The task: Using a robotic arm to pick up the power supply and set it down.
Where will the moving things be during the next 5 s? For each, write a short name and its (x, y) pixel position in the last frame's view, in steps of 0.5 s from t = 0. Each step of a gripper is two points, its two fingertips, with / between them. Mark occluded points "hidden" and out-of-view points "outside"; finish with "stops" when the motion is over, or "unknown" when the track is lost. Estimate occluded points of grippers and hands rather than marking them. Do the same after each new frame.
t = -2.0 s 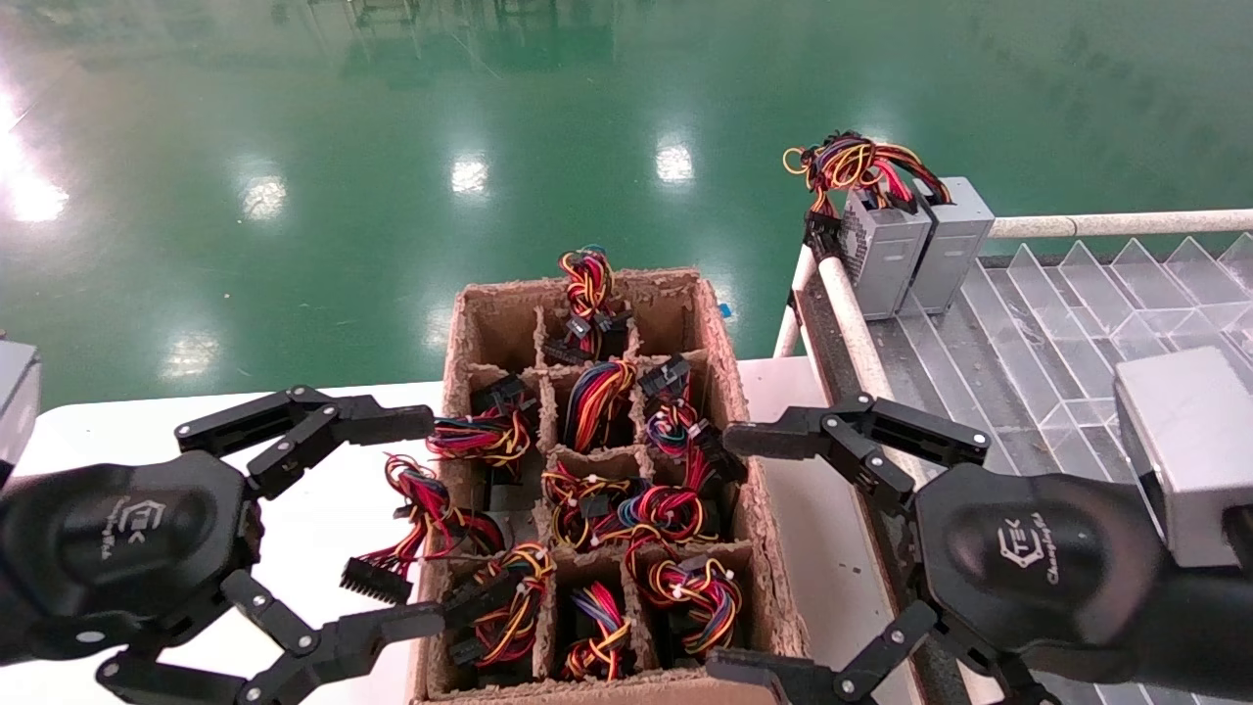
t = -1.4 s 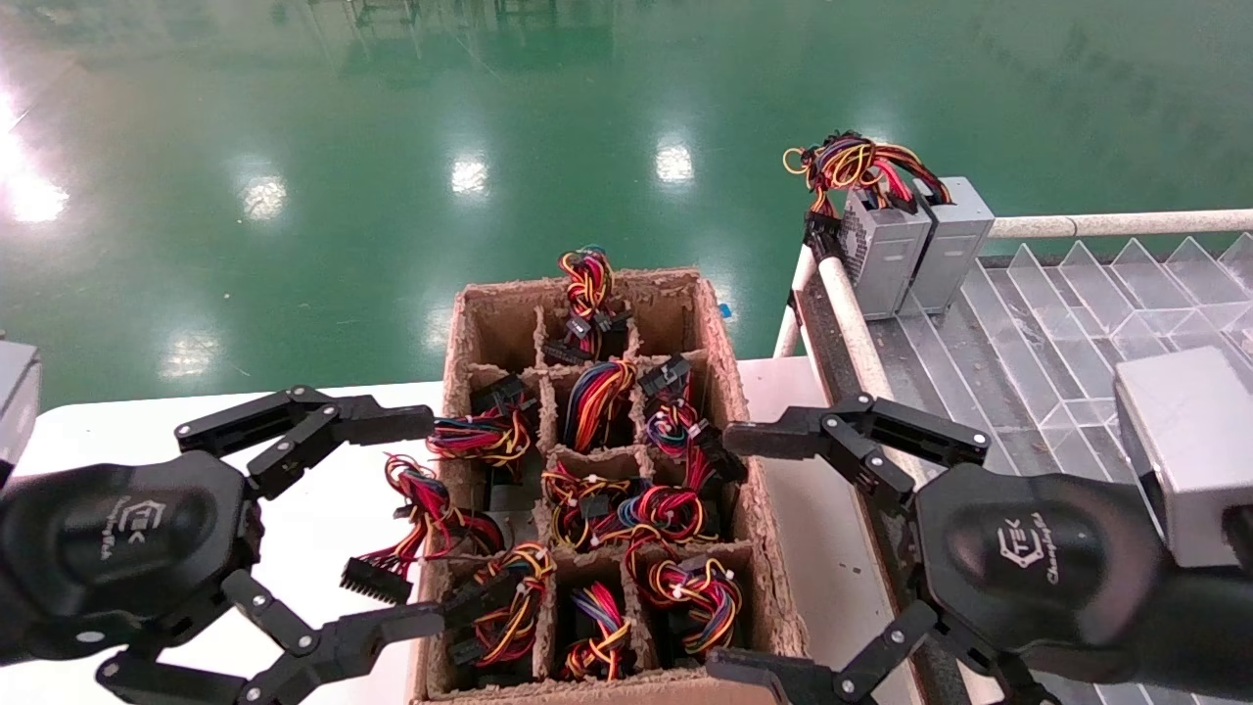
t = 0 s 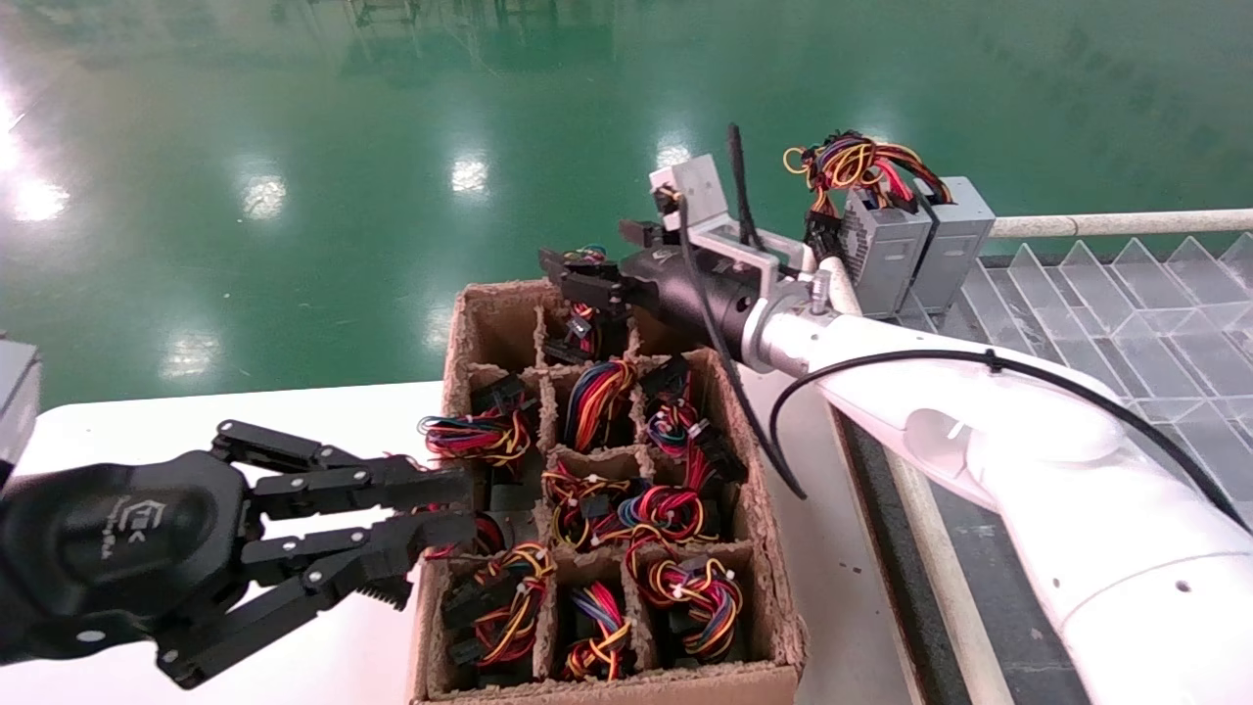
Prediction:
grey power supply with coloured wires: (589, 347) (589, 347) (589, 347) (614, 268) (639, 190) (740, 106) (920, 237) (946, 266) (906, 266) (898, 280) (899, 283)
robot's right gripper: (568, 252)/(630, 227) (559, 270)/(607, 248) (569, 277)/(591, 266) (579, 232)/(586, 228) (616, 27)/(623, 22) outside (945, 10)/(954, 3) (952, 85)/(960, 79) (898, 108)/(905, 103) (887, 121)/(896, 114) (887, 111)/(915, 92)

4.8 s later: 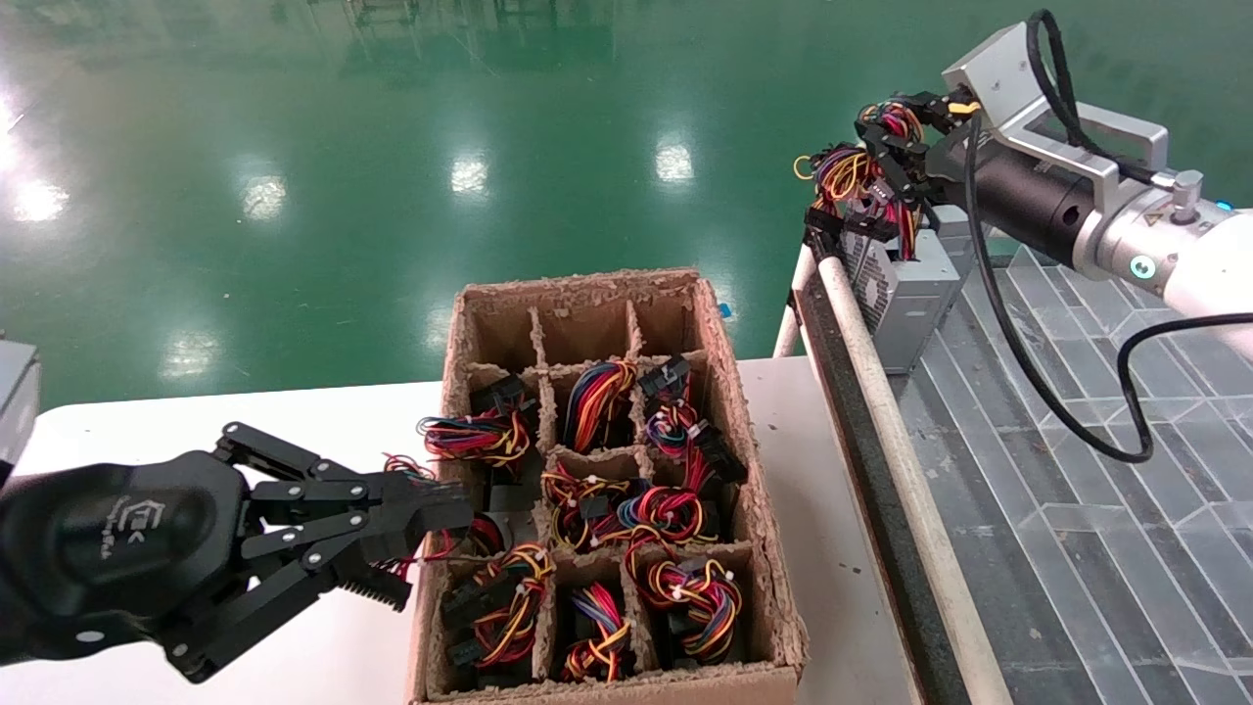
robot's left gripper: (472, 511)/(472, 502) (472, 511)/(472, 502) (472, 511)/(472, 502) (472, 512)/(472, 502) (472, 527)/(470, 488) (462, 568)/(457, 455) (445, 604)/(440, 431) (438, 615)/(433, 425) stops
robot's right gripper: (889, 116)/(906, 103) (879, 107)/(927, 76) (838, 144)/(906, 97) (780, 237)/(843, 178) (740, 343)/(790, 264) (730, 505)/(758, 378) (754, 675)/(756, 486) (751, 659)/(756, 477) (749, 648)/(756, 470) stops

